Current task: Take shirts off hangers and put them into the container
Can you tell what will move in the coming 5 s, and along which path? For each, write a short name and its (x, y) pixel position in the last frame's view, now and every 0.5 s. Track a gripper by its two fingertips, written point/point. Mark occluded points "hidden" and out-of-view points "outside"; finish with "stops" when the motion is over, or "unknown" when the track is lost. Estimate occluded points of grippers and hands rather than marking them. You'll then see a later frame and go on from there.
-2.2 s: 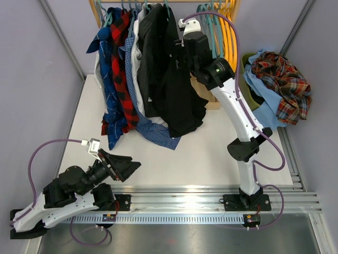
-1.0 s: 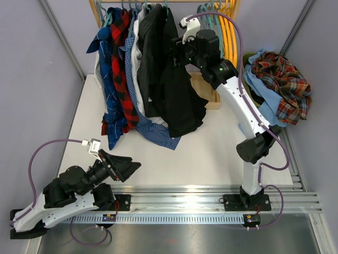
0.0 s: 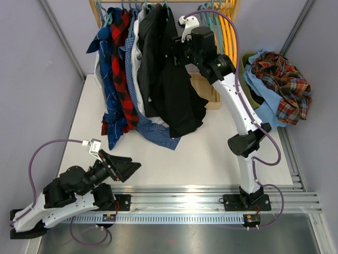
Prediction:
black shirt: (178, 82) (180, 79) (183, 74) (191, 94) (196, 117) (200, 142) (200, 149) (200, 150) (199, 148) (197, 145) (195, 142)
teal hanger: (169, 35) (171, 35) (181, 29) (194, 61) (196, 96) (195, 132) (197, 139) (197, 140) (193, 137) (190, 133) (186, 129)
dark grey pinstriped shirt: (157, 66) (157, 66) (157, 66) (160, 68) (162, 71) (165, 73) stops
robot's left gripper: (131, 158)/(140, 163) (131, 159)/(140, 163) (131, 159)/(140, 163) (131, 158)/(140, 163) (145, 142)/(158, 150) (178, 119)/(196, 128) (185, 113)/(201, 120) (196, 112)/(211, 121) (201, 121)/(209, 125) (201, 122)/(203, 123) (185, 105)/(188, 105)
robot's right gripper: (171, 55)/(182, 52) (177, 54)/(179, 53) (188, 43)/(190, 43) (203, 71)/(205, 70) (216, 134)/(217, 133) (211, 156)/(212, 155) (212, 161)/(213, 161) (211, 161)/(212, 160) (211, 160)/(212, 159) (213, 160)/(214, 159) (211, 153)/(213, 152)

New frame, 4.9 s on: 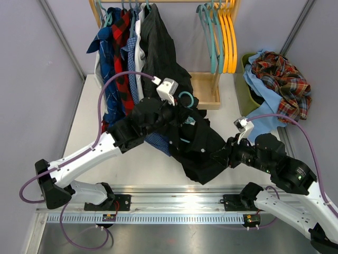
black shirt: (196, 143) (193, 140) (187, 136) (184, 134) (185, 136) (192, 141) (188, 146) (181, 150) (178, 152) stops
teal hanger: (187, 130) (182, 128) (173, 123) (168, 121) (169, 125) (170, 132) (168, 136) (166, 138) (163, 143) (161, 151) (158, 158)
robot's left gripper: (189, 108)/(191, 109) (184, 106)/(185, 106) (166, 96)/(168, 97) (171, 103)/(172, 103) (169, 105)/(170, 105) (170, 116)/(171, 116) (148, 129)/(149, 130) (141, 130)/(142, 131) (143, 116)/(143, 117) (136, 130)/(137, 131) (146, 145)/(146, 145)
robot's right gripper: (211, 154)/(214, 152) (213, 152)/(215, 151) (215, 155)/(221, 151) (211, 155)/(220, 149) (216, 149)/(216, 149) (242, 141)/(242, 141) (261, 136)/(261, 136) (213, 134)/(213, 134) (186, 151)/(186, 151) (188, 148)/(196, 144) (198, 154)/(204, 147)

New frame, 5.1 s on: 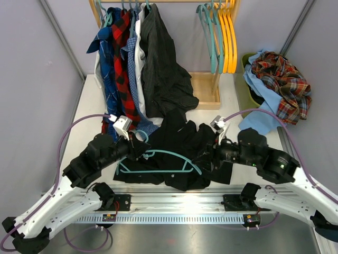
black shirt: (177, 155) (177, 155) (177, 155) (177, 155) (177, 155) (177, 155) (177, 155) (177, 155) (175, 154) (172, 151) (201, 148)
teal hanger: (157, 160) (157, 159) (164, 145) (190, 107) (207, 66) (203, 38) (198, 30) (195, 36) (196, 37) stops
robot's left gripper: (149, 144)/(150, 145) (153, 141)/(154, 141) (141, 132)/(155, 140) (125, 141)/(137, 150) (127, 149)/(137, 156) (128, 150)/(139, 157) (127, 150)/(138, 157) (127, 150)/(138, 157) (128, 152)/(138, 158) (128, 152)/(139, 158) (131, 152)/(141, 157)
robot's right gripper: (192, 161)/(197, 153) (184, 168)/(185, 167) (188, 165)/(189, 164) (218, 132)/(220, 131) (204, 97)/(206, 97) (210, 58)/(212, 57) (203, 58)/(206, 57) (183, 97)/(202, 90) (162, 172)/(177, 164) (162, 159)/(162, 159) (202, 144)/(202, 144)

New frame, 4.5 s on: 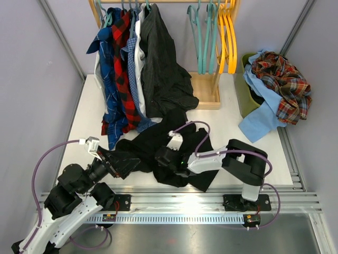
black shirt: (172, 151) (203, 148) (247, 94) (282, 53) (278, 67) (274, 81) (273, 87) stops
teal hanger: (149, 36) (149, 36) (149, 36) (149, 36) (149, 36) (149, 36) (149, 36) (149, 36) (149, 36) (149, 36) (154, 30)
robot's left gripper: (129, 153)/(139, 159) (131, 152)/(141, 157) (133, 152)/(144, 157) (129, 152)/(139, 158) (127, 152)/(137, 158) (125, 155)/(134, 161) (124, 155)/(134, 161) (124, 155)/(134, 161) (123, 156)/(133, 162) (121, 157)/(131, 162) (121, 158)/(131, 163)
robot's right gripper: (163, 158)/(163, 158) (207, 140)/(207, 140) (274, 72)/(274, 72) outside (281, 53)/(281, 53) (263, 70)/(273, 84) (297, 22)/(312, 39) (177, 75)/(192, 64) (144, 71)/(165, 63) (145, 56)/(165, 54) (162, 41)/(177, 42)

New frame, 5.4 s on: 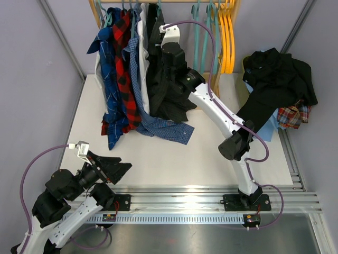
dark grey pinstriped shirt: (167, 72) (171, 72) (174, 72) (184, 111) (183, 126) (181, 131) (178, 136) (175, 141) (173, 140) (170, 139) (174, 148)
teal hanger: (158, 31) (163, 33) (167, 35) (174, 107) (172, 138) (170, 144) (168, 150) (165, 155) (163, 146) (160, 136) (152, 142)
robot's left gripper: (121, 158)/(131, 163) (121, 158)/(131, 163) (121, 158)/(131, 163) (124, 152)/(132, 159) (148, 140)/(156, 147) (157, 137)/(165, 145) (161, 133)/(171, 141) (168, 136)/(169, 136) (167, 121)/(168, 122) (159, 109)/(160, 109) (137, 126)/(138, 127)
robot's right gripper: (163, 50)/(164, 50) (166, 45)/(168, 44) (179, 56)/(181, 56) (191, 132)/(192, 131) (190, 159)/(192, 159) (182, 165)/(183, 164) (181, 168)/(182, 167) (183, 169)/(184, 168) (180, 170)/(187, 163) (191, 166)/(192, 165) (225, 147)/(225, 147)

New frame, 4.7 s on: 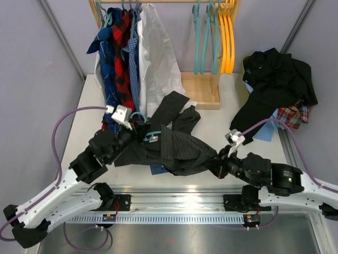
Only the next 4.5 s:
dark grey pinstriped shirt: (168, 142) (178, 153) (164, 158) (157, 163) (157, 168) stops
teal hanger: (153, 143) (151, 142) (146, 143) (144, 137) (147, 144) (153, 152) (158, 154) (163, 155) (183, 120) (191, 74)
robot's left gripper: (149, 122)/(149, 122) (136, 129)/(137, 129) (129, 127)/(129, 127) (108, 124)/(108, 125) (131, 129)/(131, 130) (154, 146)/(155, 146) (161, 150)/(161, 150) (161, 140)/(166, 152) (138, 129)/(148, 143) (127, 139)/(138, 149)
robot's right gripper: (202, 161)/(203, 161) (233, 142)/(234, 142) (201, 149)/(201, 149) (193, 155)/(193, 155) (186, 157)/(203, 149) (195, 166)/(207, 150) (193, 173)/(198, 161) (193, 169)/(194, 167) (203, 154)/(204, 152) (205, 109)/(208, 108)

